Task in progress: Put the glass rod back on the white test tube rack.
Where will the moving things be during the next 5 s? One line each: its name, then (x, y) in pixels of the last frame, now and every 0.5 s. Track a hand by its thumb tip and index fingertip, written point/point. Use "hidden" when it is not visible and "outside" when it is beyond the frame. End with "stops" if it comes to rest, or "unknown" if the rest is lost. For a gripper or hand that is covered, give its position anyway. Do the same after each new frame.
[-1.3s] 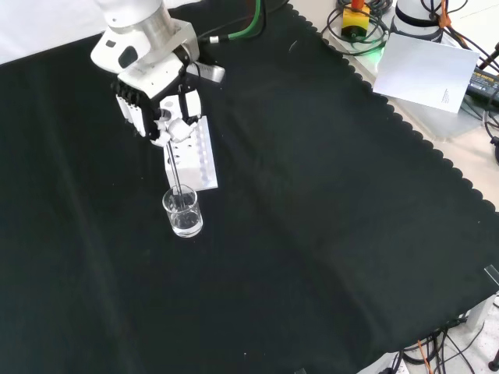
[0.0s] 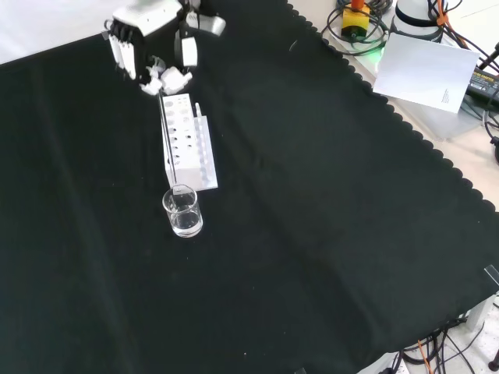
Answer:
glass rod: (168, 139) (163, 112) (159, 90) (163, 86) (171, 83) (185, 87) (190, 93) (192, 105) (186, 107) (180, 104) (177, 101)
white and black robot hand: (165, 89)/(156, 90) (161, 61)/(151, 62) (157, 40)/(148, 39) (162, 35)/(153, 34) (172, 33)/(162, 31) (186, 36)/(176, 35) (191, 41)/(182, 41) (192, 55)/(183, 55) (186, 60)/(176, 59) (179, 59)/(169, 59) (176, 56)/(166, 56)

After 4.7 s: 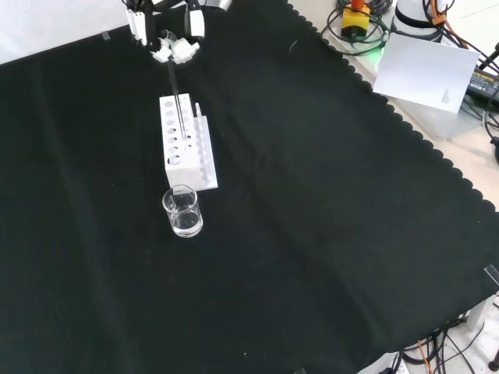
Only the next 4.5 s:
glass rod: (177, 100) (177, 102) (181, 101) (183, 104) (183, 111) (185, 122) (185, 131) (185, 136) stops
white and black robot hand: (176, 58)/(166, 58) (176, 55)/(166, 55) (181, 53)/(171, 53) (182, 55)/(172, 55) (182, 65)/(172, 65) (184, 78)/(175, 79) (184, 88)/(176, 90) (183, 95)/(175, 98) (183, 96)/(175, 98) (189, 95)/(160, 99)

